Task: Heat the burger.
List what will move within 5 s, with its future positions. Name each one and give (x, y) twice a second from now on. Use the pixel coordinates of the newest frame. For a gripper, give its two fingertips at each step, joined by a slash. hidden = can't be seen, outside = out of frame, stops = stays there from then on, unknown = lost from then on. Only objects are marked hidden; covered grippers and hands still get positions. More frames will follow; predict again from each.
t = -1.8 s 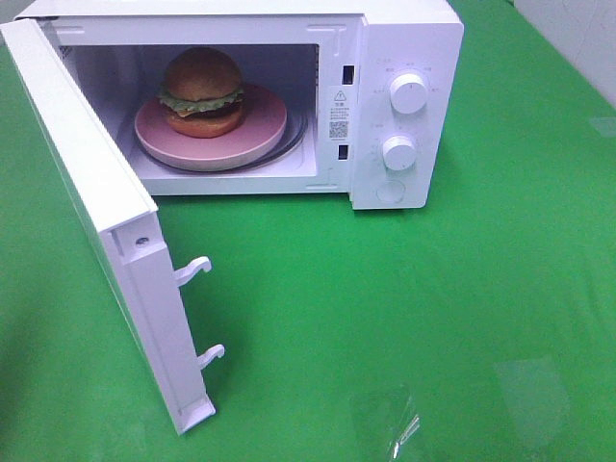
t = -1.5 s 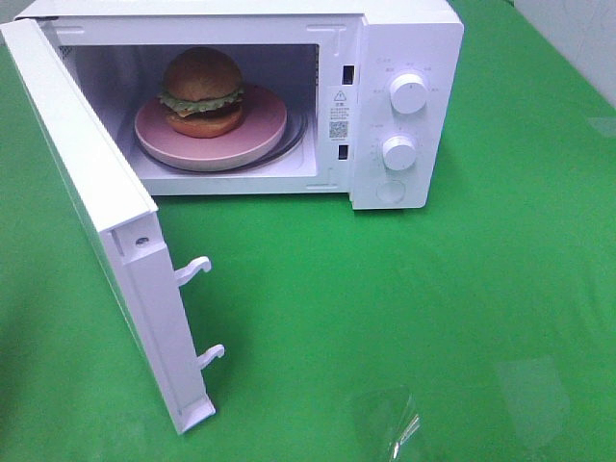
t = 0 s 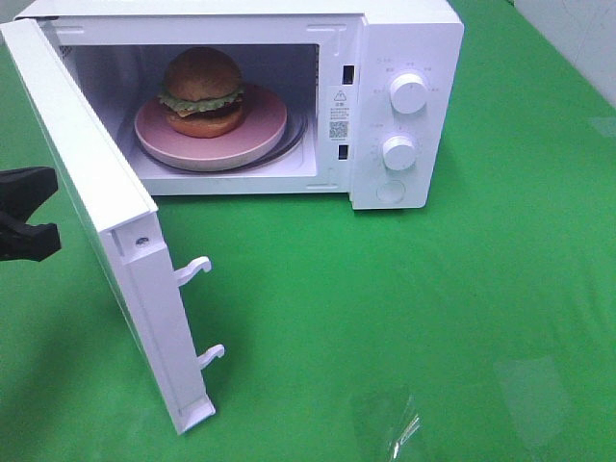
white microwave door: (102, 208) (140, 173) (177, 139) (193, 126) (193, 121) stops
left gripper: (54, 177)/(0, 177) (131, 154)/(67, 151) (208, 131)/(135, 126) (264, 104)/(189, 99) (299, 109)/(227, 102) (302, 129)/(231, 120) (352, 183)/(271, 173) (311, 305)/(208, 269) (207, 295)/(101, 259) outside outside

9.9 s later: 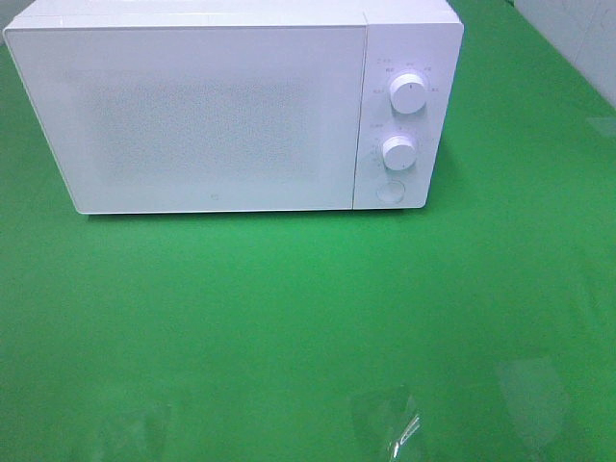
right gripper: outside outside outside (573, 125)/(614, 125) (539, 138)/(614, 140) (466, 174)/(556, 175) (409, 167)/(499, 168) (377, 164)/(462, 164) (372, 147)/(448, 148) (367, 141)/(438, 142) (368, 146)/(436, 147)

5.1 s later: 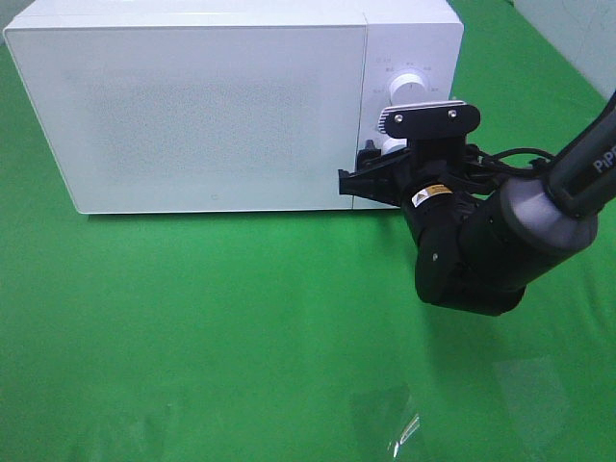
right gripper: (369, 147)/(435, 148) (381, 150)/(417, 152) (387, 145)/(410, 159) (394, 140)/(403, 165) (399, 136)/(397, 170) (401, 136)/(395, 170) (402, 136)/(394, 170) (403, 134)/(398, 172) (404, 127)/(412, 177) (403, 134)/(429, 181) (404, 204)/(462, 193)

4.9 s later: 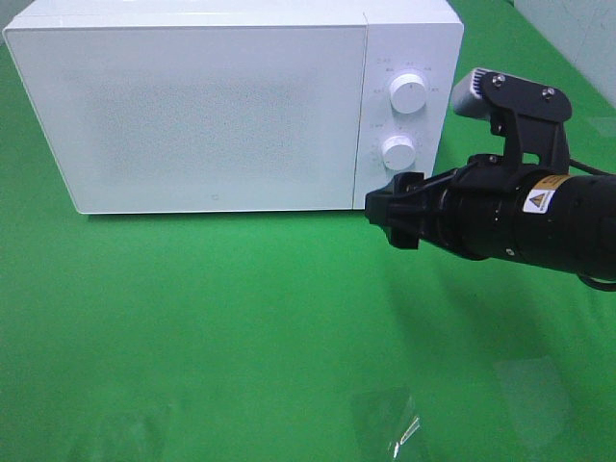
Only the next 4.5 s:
right gripper: (397, 185)/(452, 179) (431, 279)/(500, 250) (520, 319)/(599, 294) outside outside outside outside outside outside outside

